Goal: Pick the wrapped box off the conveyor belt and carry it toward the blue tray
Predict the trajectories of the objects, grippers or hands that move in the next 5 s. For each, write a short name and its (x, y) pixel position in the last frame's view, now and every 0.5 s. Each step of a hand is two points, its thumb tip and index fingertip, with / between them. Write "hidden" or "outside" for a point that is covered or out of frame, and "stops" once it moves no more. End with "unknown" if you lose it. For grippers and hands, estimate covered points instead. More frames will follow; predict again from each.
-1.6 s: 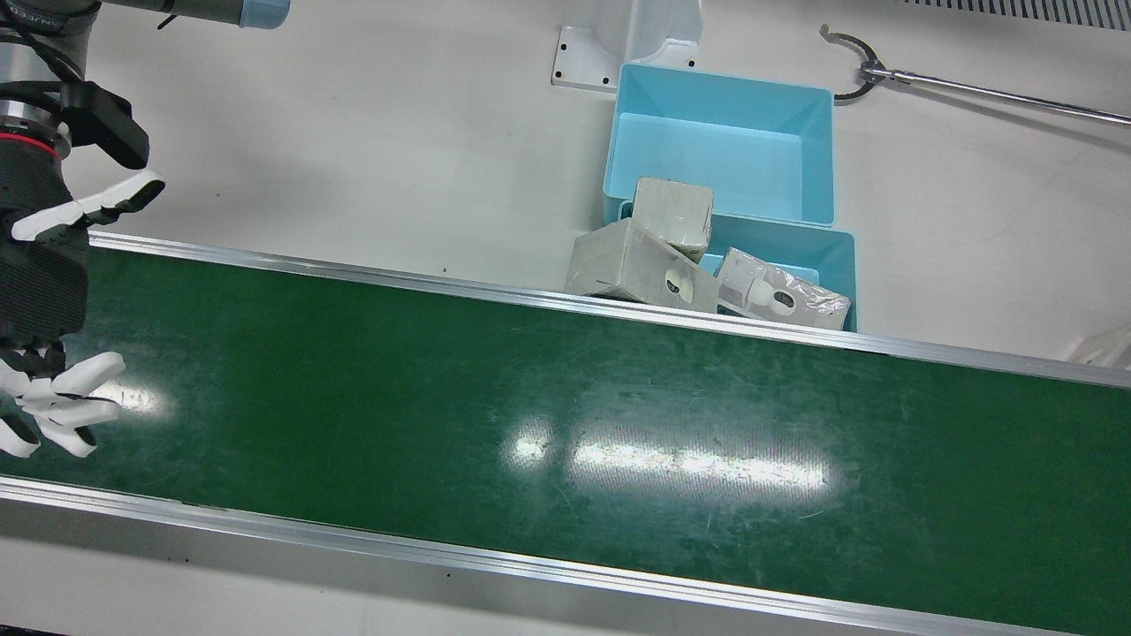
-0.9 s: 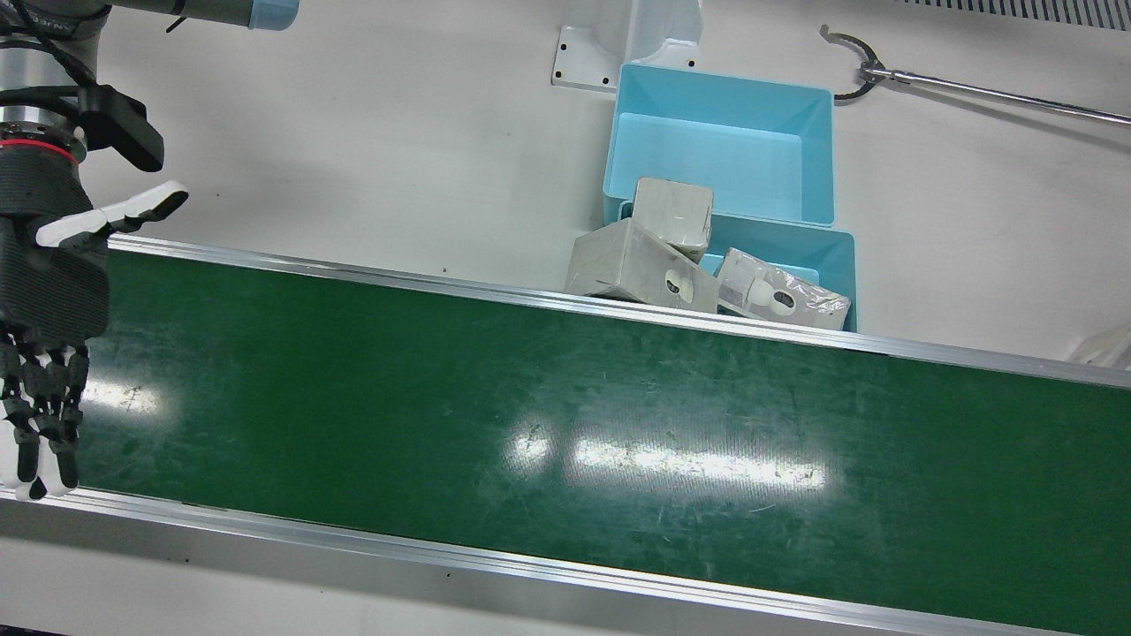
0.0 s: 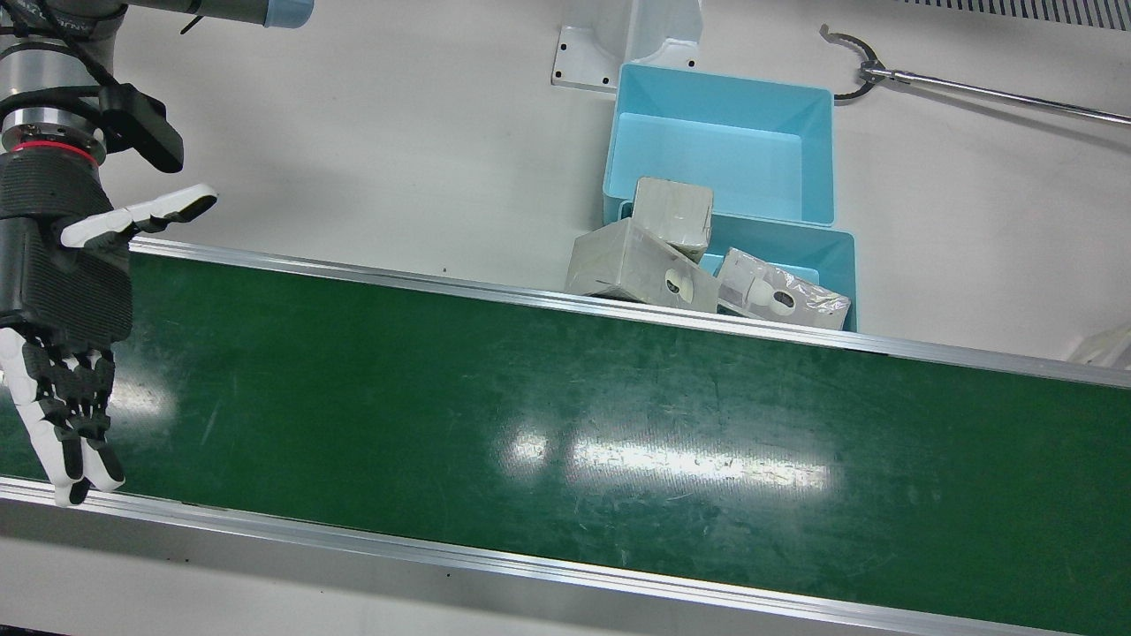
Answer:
plastic-wrapped gray box: hidden hidden hidden hidden hidden (1120, 493) (1107, 488) (1093, 482) (1076, 474) (1057, 463) (1030, 455)
five-fingered robot hand: (214, 196)/(74, 500) (235, 202)/(113, 490) (256, 208)/(152, 479) (276, 213)/(191, 469) (328, 230)/(261, 472) (381, 248)/(334, 477) (389, 250)/(341, 479) (392, 250)/(343, 481) (392, 252)/(341, 484) (389, 255)/(334, 489) (389, 257)/(333, 490)

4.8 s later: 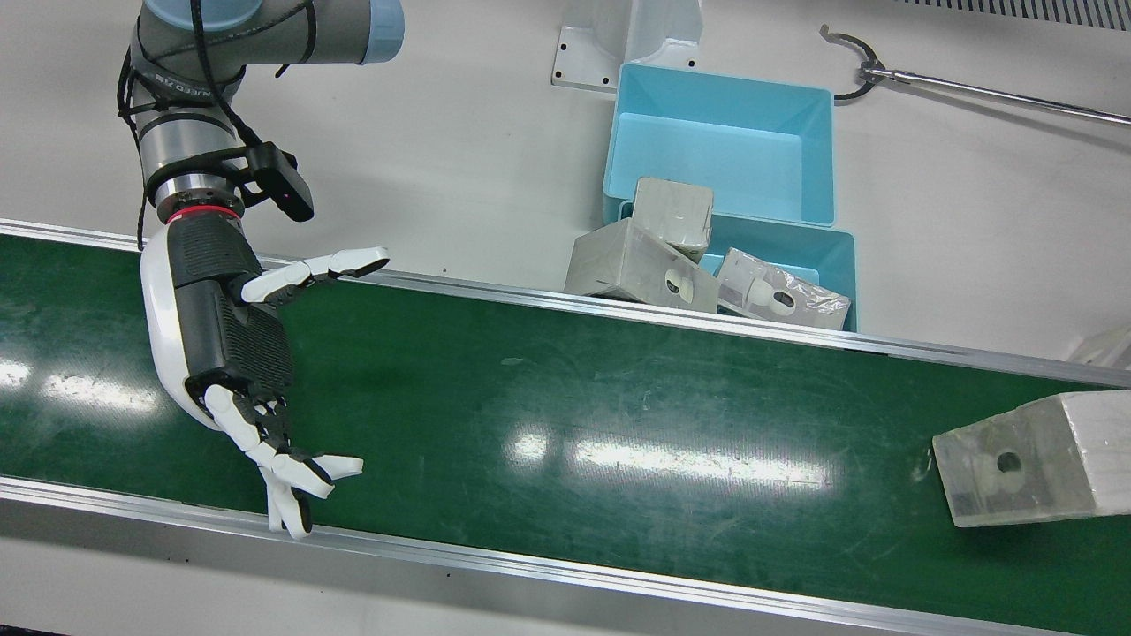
plastic-wrapped gray box: (1046, 458) (1011, 451) (975, 444) (930, 437) (878, 430) (826, 423) (779, 416) (735, 410) (700, 402) (670, 388) (694, 295)
five-fingered robot hand: (387, 256)/(330, 491) (391, 257)/(337, 490) (396, 258)/(344, 488) (421, 265)/(373, 490) (463, 276)/(421, 494) (504, 288)/(469, 499) (554, 291)/(523, 499) (607, 291)/(580, 498) (624, 310)/(628, 496) (637, 323)/(672, 487) (657, 229)/(684, 392)

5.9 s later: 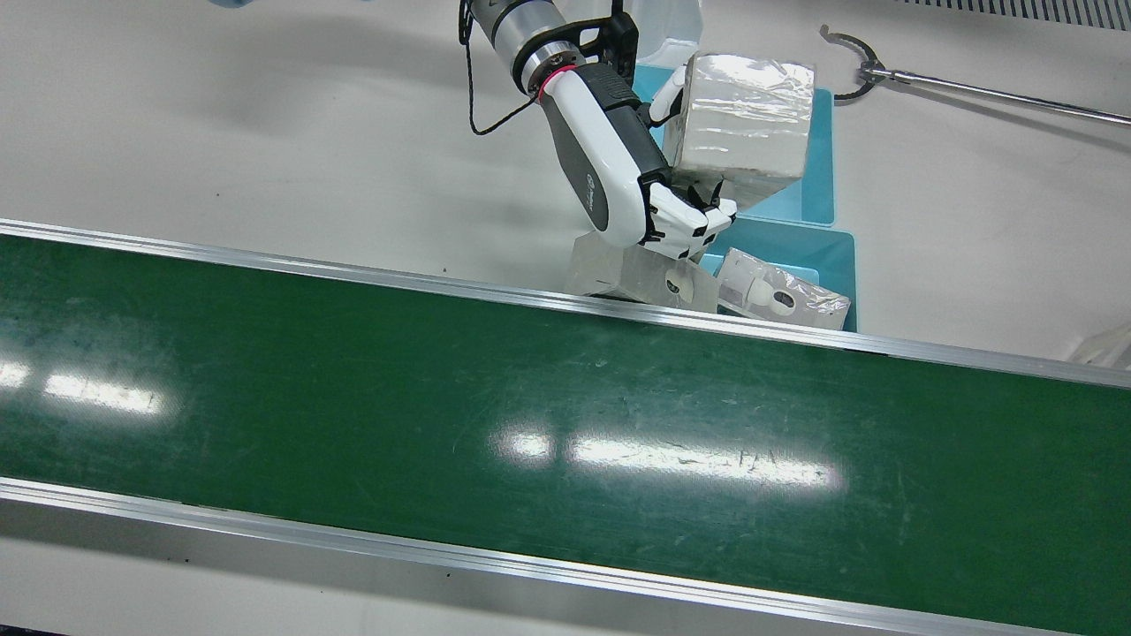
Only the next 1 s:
plastic-wrapped gray box: (739, 129) (774, 189) (810, 249)
five-fingered robot hand: (693, 62)/(705, 223) (721, 90)/(743, 258) (750, 117)/(782, 294)

